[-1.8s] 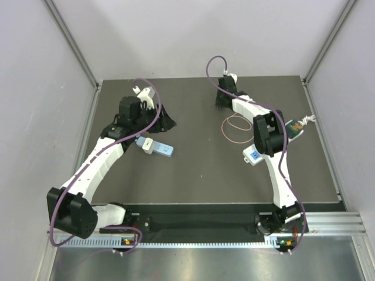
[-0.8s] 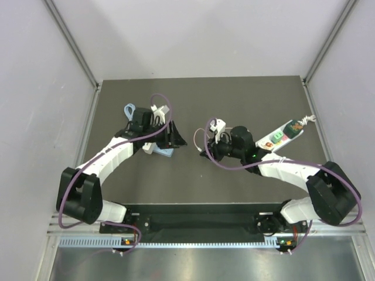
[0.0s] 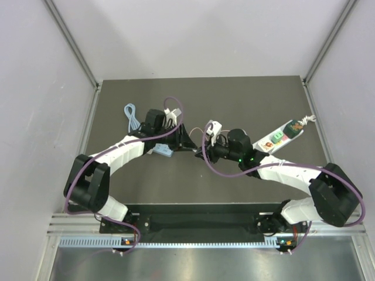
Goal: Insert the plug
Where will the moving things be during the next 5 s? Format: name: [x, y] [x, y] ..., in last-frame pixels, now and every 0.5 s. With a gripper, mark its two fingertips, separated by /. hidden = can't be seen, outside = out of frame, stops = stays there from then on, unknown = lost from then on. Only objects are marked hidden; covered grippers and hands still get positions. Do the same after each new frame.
grey-blue charger plug with pink cable: [198, 152] [199, 152] [199, 151] [199, 151] [198, 152] [198, 152] [188, 147] hidden hidden hidden hidden
robot's left gripper: [193, 149]/[197, 147] [197, 148]/[197, 148] [198, 146]/[198, 146] [194, 147]/[200, 145] [197, 151]/[203, 149] [198, 152]/[202, 151] [192, 148]/[196, 148] [163, 136]/[168, 138] [161, 144]/[167, 146] stops
robot's right gripper: [196, 153]/[198, 150] [194, 157]/[202, 146] [197, 157]/[205, 147] [199, 154]/[202, 150] [199, 153]/[202, 149] [197, 155]/[200, 151] [195, 160]/[206, 145] [205, 159]/[219, 144] stops

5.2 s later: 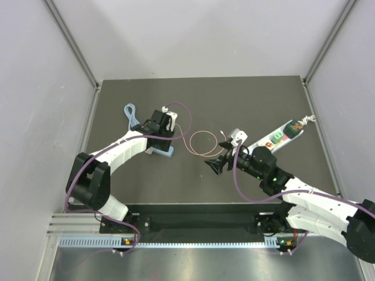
robot's left gripper: [162, 146]/[168, 148] [158, 144]/[163, 146] [155, 143]/[160, 145] [156, 143]/[161, 145] [155, 144]/[161, 146] [155, 145]/[161, 146] [153, 144]/[161, 147] [151, 137]/[165, 141] [155, 134]/[167, 138] [160, 132]/[161, 132] [161, 144]/[161, 144]

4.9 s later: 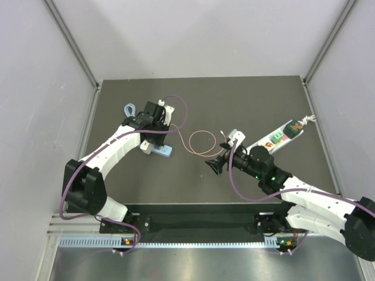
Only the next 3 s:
robot's left gripper: [162, 143]/[162, 143] [160, 142]/[160, 142] [158, 143]/[158, 143] [157, 143]/[157, 143] [160, 138]/[160, 138] [161, 125]/[166, 127] [162, 123]/[179, 132]
robot's right gripper: [206, 160]/[219, 144] [206, 159]/[220, 145] [206, 159]/[220, 144] [206, 159]/[219, 144] [205, 156]/[219, 141] [216, 142]/[236, 135] [244, 130]/[266, 132]

